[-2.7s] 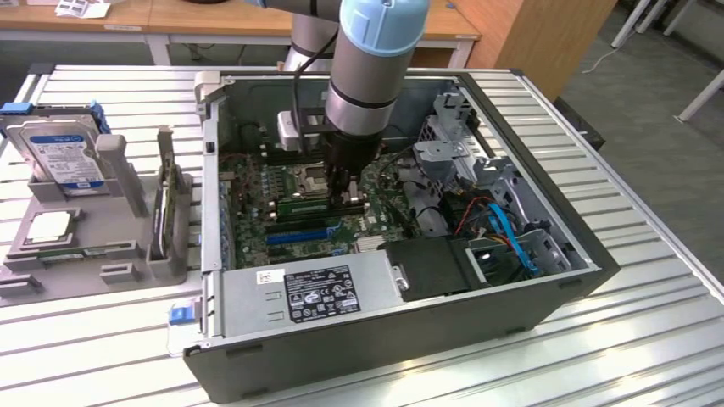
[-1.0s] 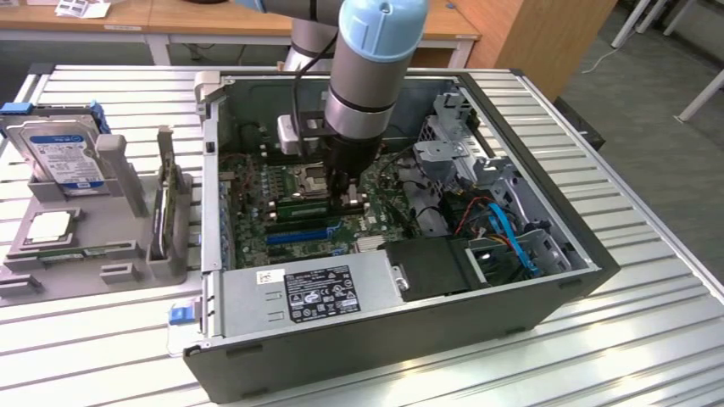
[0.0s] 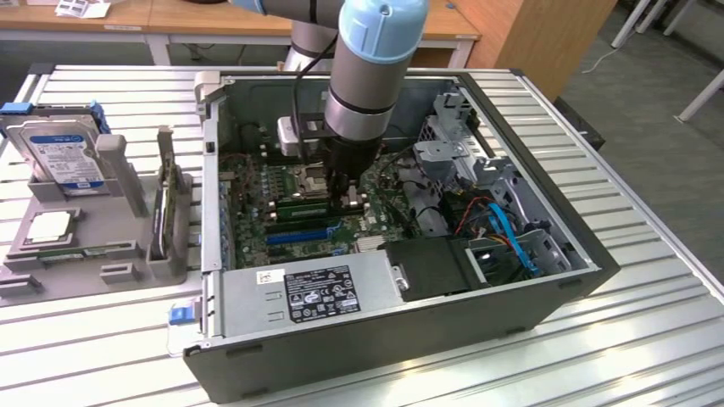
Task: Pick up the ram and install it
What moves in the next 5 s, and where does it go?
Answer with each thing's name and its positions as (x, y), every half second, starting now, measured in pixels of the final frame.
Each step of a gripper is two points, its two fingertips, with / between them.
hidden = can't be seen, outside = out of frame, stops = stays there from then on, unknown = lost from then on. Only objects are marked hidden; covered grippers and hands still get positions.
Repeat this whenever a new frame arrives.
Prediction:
gripper: (330, 209)/(331, 211) (330, 209)/(331, 211) (329, 205)/(332, 214) (330, 198)/(333, 207) (331, 191)/(334, 201) (331, 191)/(334, 201) (331, 191)/(334, 200) (331, 191)/(334, 200) (331, 191)/(334, 200) (331, 190)/(334, 199) (332, 182)/(335, 192)

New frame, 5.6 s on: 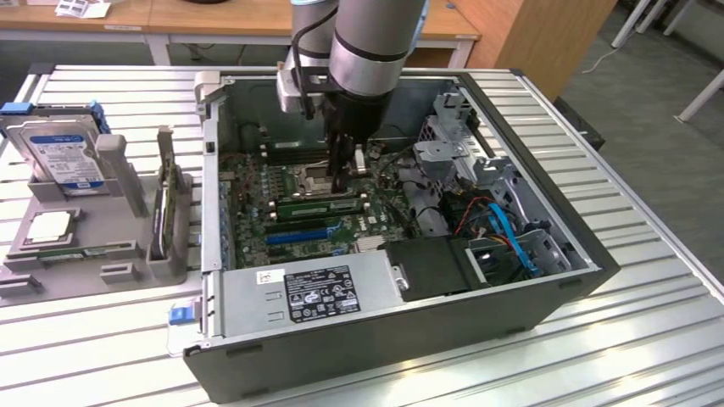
gripper: (332, 176)/(336, 190) (331, 171)/(338, 194) (331, 171)/(338, 194) (333, 177)/(336, 189) (334, 182)/(335, 184) (336, 174)/(336, 174) stops

